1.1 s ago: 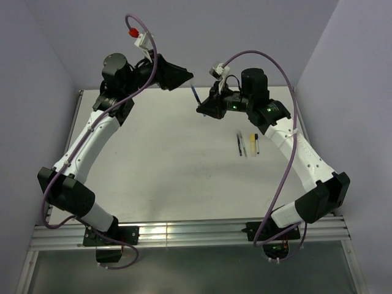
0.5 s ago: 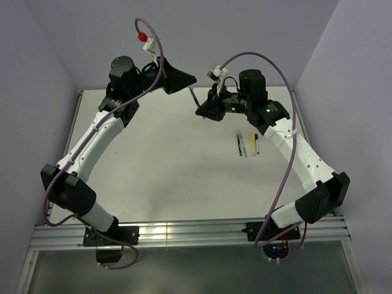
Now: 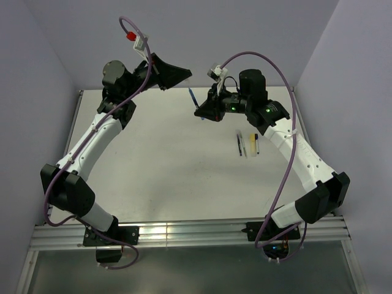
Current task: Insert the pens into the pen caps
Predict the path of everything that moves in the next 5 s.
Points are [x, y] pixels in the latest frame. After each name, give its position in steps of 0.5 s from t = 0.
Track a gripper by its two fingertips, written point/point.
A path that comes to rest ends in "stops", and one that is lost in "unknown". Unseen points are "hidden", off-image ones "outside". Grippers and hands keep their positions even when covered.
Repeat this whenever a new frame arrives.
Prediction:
blue pen: [196, 104] [196, 104] [195, 104] [195, 104] [195, 104] [195, 104] [197, 105] [197, 105] [198, 112] [198, 110] [200, 114]
clear pen cap: [188, 80] [187, 81] [187, 83] [187, 84] [188, 87] [189, 87] [191, 89] [191, 91] [192, 97] [191, 96] [193, 100]
robot's left gripper: [190, 72]/[190, 72] [190, 73]/[190, 74] [190, 75]/[190, 75] [190, 77]/[190, 77] [192, 79]/[193, 80] [193, 80]/[193, 80] [195, 84]/[195, 84] [193, 82]/[194, 82] [198, 95]/[198, 95] [193, 86]/[194, 86] [197, 96]/[197, 96]
robot's right gripper: [194, 112]/[195, 111] [194, 113]/[195, 112] [194, 114]/[194, 112] [194, 114]/[195, 113] [194, 113]/[195, 112] [194, 113]/[195, 112] [195, 115]/[195, 114] [196, 110]/[197, 109] [197, 123]/[197, 122] [196, 113]/[197, 113] [200, 121]/[201, 121]

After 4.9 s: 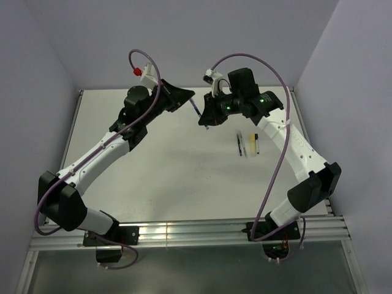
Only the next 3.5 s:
blue pen: [199, 114] [203, 114] [211, 115] [223, 129] [232, 140] [235, 141] stops
clear pen cap: [191, 100] [198, 100] [207, 100] hidden hidden hidden hidden hidden
robot's left gripper: [194, 95]/[195, 95] [198, 96]/[200, 96] [162, 64]/[172, 63] [152, 80]/[167, 82] [152, 85]/[167, 86] [152, 87]/[167, 88] [152, 90]/[168, 90] [143, 102]/[160, 102]
robot's right gripper: [199, 121]/[200, 120] [198, 117]/[199, 116] [206, 121]/[207, 120] [226, 143]/[228, 142] [232, 148]/[234, 148] [237, 148]/[239, 148] [236, 149]/[242, 148] [228, 117]/[248, 113]

